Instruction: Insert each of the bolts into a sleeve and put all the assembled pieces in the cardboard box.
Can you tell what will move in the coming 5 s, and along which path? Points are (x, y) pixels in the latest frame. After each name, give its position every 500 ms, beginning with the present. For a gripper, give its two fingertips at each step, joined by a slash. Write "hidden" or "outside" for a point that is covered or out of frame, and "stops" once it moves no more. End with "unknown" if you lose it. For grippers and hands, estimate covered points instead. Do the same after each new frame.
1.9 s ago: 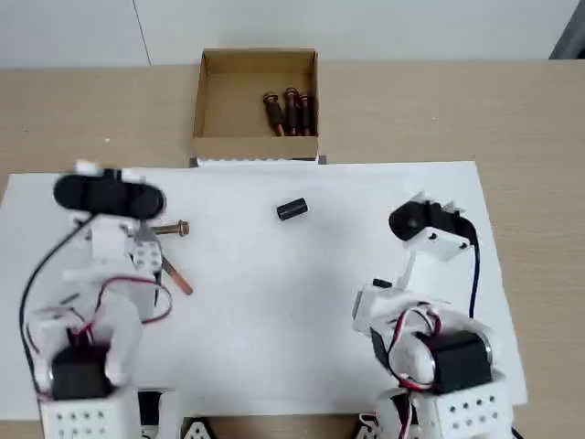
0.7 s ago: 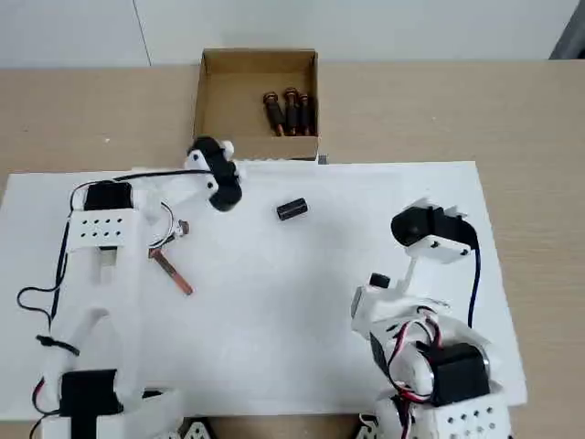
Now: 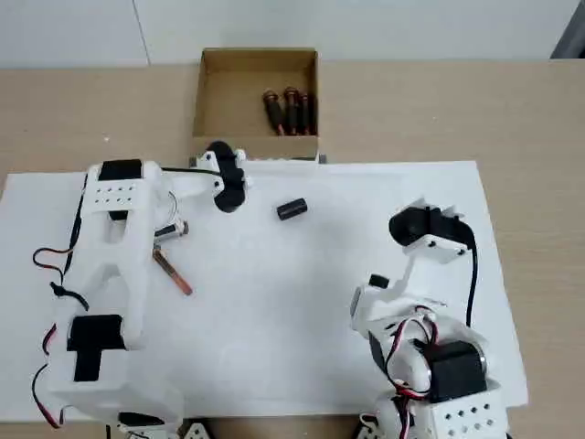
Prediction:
black sleeve: (377, 288) (377, 288) (377, 288) (377, 288) (377, 286) (377, 276) (378, 266) (378, 269) (370, 277) (334, 276) (298, 276)
left gripper: (161, 242)/(158, 219) (163, 239)/(160, 218) (164, 239)/(161, 219) (165, 242)/(163, 224) (171, 239)/(168, 227) (188, 231)/(184, 221) (206, 224)/(199, 214) (223, 228)/(214, 220) (235, 237)/(224, 232) (230, 231)/(218, 231) (224, 226)/(211, 229)
right gripper: (365, 289)/(385, 294) (365, 289)/(385, 294) (365, 289)/(385, 294) (365, 289)/(385, 294) (365, 287)/(385, 292) (366, 278)/(387, 282) (366, 270)/(389, 272) (367, 272)/(390, 272) (360, 281)/(381, 277) (325, 282)/(345, 275) (289, 282)/(308, 272)

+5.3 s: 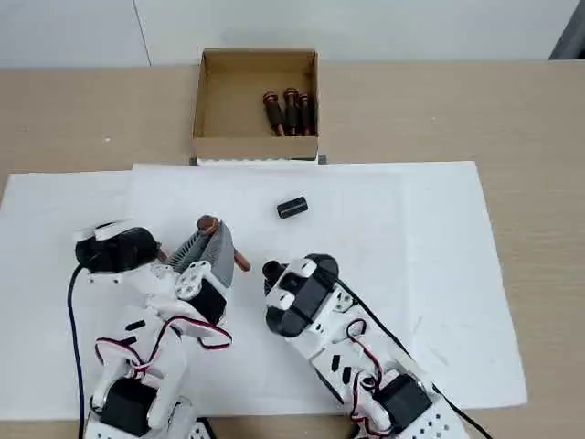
copper bolt: (225, 243) (235, 250) (246, 256) (256, 262) (261, 271) (283, 267) (305, 263) (327, 259) (349, 246) (348, 195) (304, 100)
black sleeve: (276, 275) (276, 276) (275, 276) (275, 277) hidden hidden hidden (328, 263) (350, 251) (349, 198) (304, 100)
left gripper: (221, 222)/(207, 229) (233, 230)/(219, 237) (245, 238)/(231, 244) (257, 246)/(243, 252) (264, 256)/(250, 262) (242, 252)/(228, 255) (220, 248)/(205, 248) (197, 244)/(183, 241) (196, 258)/(184, 255) (196, 263)/(185, 261) (196, 263)/(185, 261)
right gripper: (268, 283)/(286, 270) (268, 283)/(285, 270) (267, 284)/(285, 271) (267, 284)/(284, 272) (265, 286)/(282, 272) (282, 279)/(301, 267) (299, 271)/(320, 262) (316, 263)/(338, 257) (337, 250)/(360, 247) (334, 199)/(358, 195) (292, 106)/(314, 100)

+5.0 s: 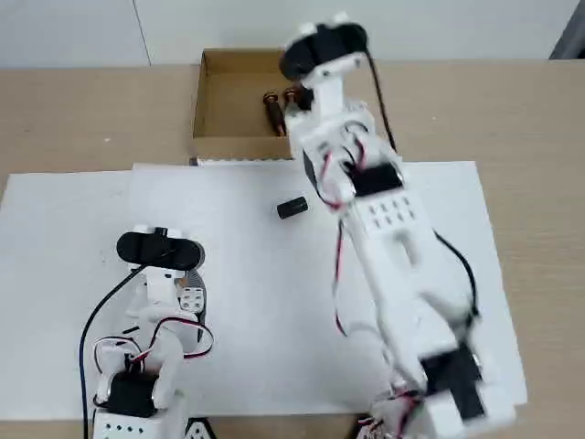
copper bolt: (304, 100) hidden hidden (252, 121) stops
black sleeve: (304, 100) (276, 91) hidden hidden (253, 123) stops
right gripper: (292, 106)/(314, 100) (269, 97)/(286, 91) (253, 114)/(270, 107) (247, 123)/(270, 111) (256, 130)/(277, 119) (279, 168)/(292, 153) (291, 201)/(287, 180) (294, 210)/(287, 190) (294, 214)/(288, 195) (294, 217)/(289, 200) (295, 206)/(289, 189)

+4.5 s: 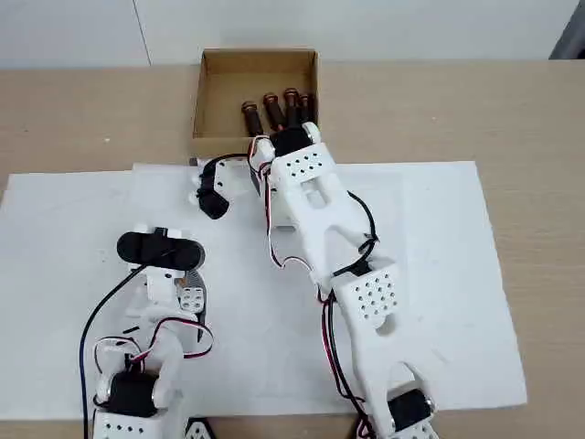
left gripper: (196, 263)/(185, 261) (196, 263)/(185, 261) (196, 263)/(185, 261) (196, 263)/(185, 261) (188, 264)/(177, 262) (172, 262)/(158, 264) (161, 256)/(137, 263) (159, 256)/(136, 268) (158, 257)/(137, 274) (161, 253)/(138, 272) (166, 246)/(139, 262)
right gripper: (294, 217)/(289, 200) (295, 206)/(289, 189) (300, 184)/(300, 169) (342, 158)/(354, 148) (410, 182)/(430, 185) (437, 239)/(457, 248) (436, 265)/(455, 275) (441, 271)/(460, 280) (446, 273)/(465, 282) stops

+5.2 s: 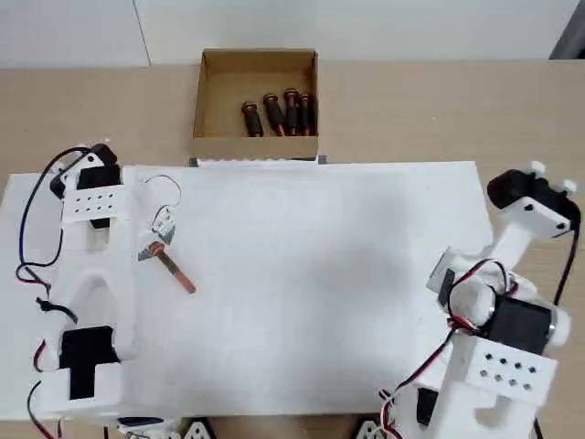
copper bolt: (172, 268) (172, 268) (172, 268) (169, 263) (167, 258) (169, 242) (164, 239) (158, 246) (160, 250) (175, 248) (208, 238)
black sleeve: hidden hidden hidden hidden hidden hidden (486, 268) (478, 262) (447, 253) (421, 248) hidden
left gripper: (168, 243)/(139, 259) (175, 246)/(147, 262) (171, 260)/(149, 272) (168, 255)/(150, 265) (166, 249)/(150, 259) (168, 231)/(154, 239) (158, 220)/(147, 227) (155, 225)/(143, 233) (162, 229)/(147, 236) (179, 225)/(163, 231) (211, 217)/(195, 224)
right gripper: (443, 276)/(463, 286) (443, 276)/(463, 286) (443, 276)/(463, 286) (449, 268)/(468, 278) (454, 261)/(473, 271) (457, 259)/(477, 269) (463, 260)/(488, 269) (459, 254)/(487, 263) (431, 246)/(458, 251) (384, 244)/(407, 244) (322, 261)/(342, 254)

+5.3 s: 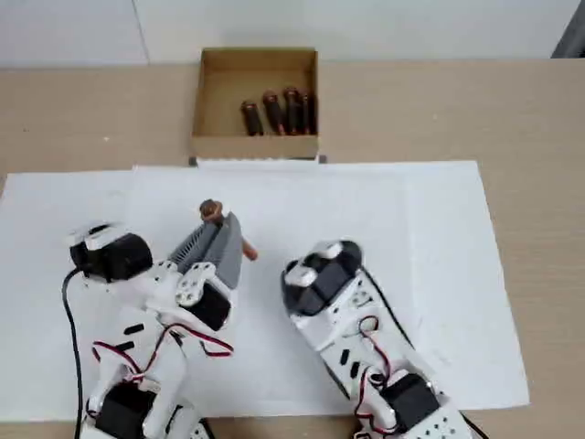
copper bolt: (229, 230) (246, 241) (257, 247) (264, 257) (271, 269) (277, 279) (286, 278) (329, 260) (354, 247) hidden hidden
black sleeve: (293, 273) (280, 274) (279, 274) hidden hidden hidden (284, 279) (329, 263) (354, 252) (351, 218) (336, 167)
left gripper: (230, 213)/(213, 221) (249, 224)/(233, 231) (261, 230)/(245, 236) (271, 244)/(254, 248) (280, 259)/(263, 262) (288, 262)/(257, 250) (230, 230)/(220, 227) (198, 234)/(189, 232) (192, 239)/(183, 237) (197, 241)/(187, 239) (197, 241)/(187, 239)
right gripper: (284, 278)/(303, 266) (270, 279)/(290, 265) (268, 280)/(288, 265) (269, 280)/(288, 265) (269, 280)/(288, 265) (269, 280)/(288, 265) (273, 279)/(293, 265) (316, 261)/(338, 253) (341, 245)/(364, 242) (338, 211)/(361, 209) (325, 164)/(346, 161)

